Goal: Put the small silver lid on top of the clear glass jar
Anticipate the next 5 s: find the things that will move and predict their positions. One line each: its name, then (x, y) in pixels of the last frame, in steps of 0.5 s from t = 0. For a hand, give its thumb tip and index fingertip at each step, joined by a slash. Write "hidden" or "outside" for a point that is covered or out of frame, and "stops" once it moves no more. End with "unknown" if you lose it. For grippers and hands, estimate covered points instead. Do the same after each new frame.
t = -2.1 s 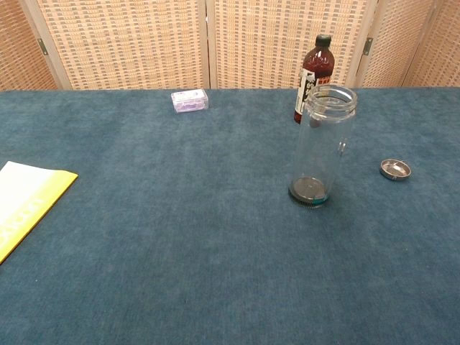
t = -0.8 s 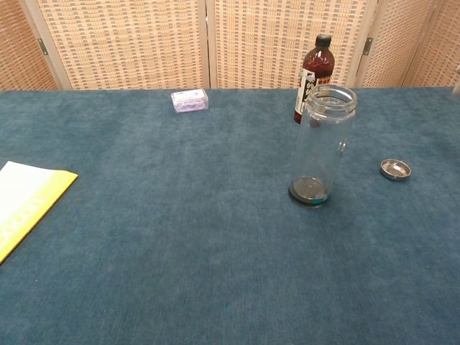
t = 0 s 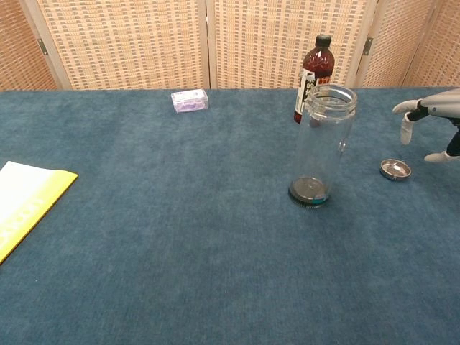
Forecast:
small silver lid: (395, 170) (395, 170) (395, 170) (395, 170) (394, 164) (392, 152) (397, 111) (382, 78) (347, 72) (326, 81) (330, 81)
robot hand: (426, 158)/(405, 142) (411, 167)/(395, 155) (401, 168)/(393, 161) (394, 169)/(393, 163) (390, 162)/(395, 157) (389, 147)/(395, 142) (394, 104)/(401, 97) (379, 67)/(385, 60) (342, 61)/(348, 53) (318, 71)/(324, 62) (324, 71)/(330, 63)

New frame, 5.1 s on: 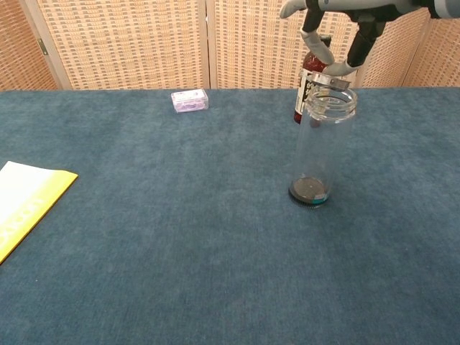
small silver lid: (331, 81) (335, 89) (333, 104) stops
robot hand: (325, 70)/(331, 63) (333, 77)/(329, 65) (345, 86)/(299, 56) (359, 77)/(303, 37) (403, 93)/(348, 63) (406, 111)/(356, 87) (396, 118)/(349, 95) (394, 123)/(348, 100) (393, 121)/(347, 96) (407, 76)/(365, 58) (438, 6)/(406, 0)

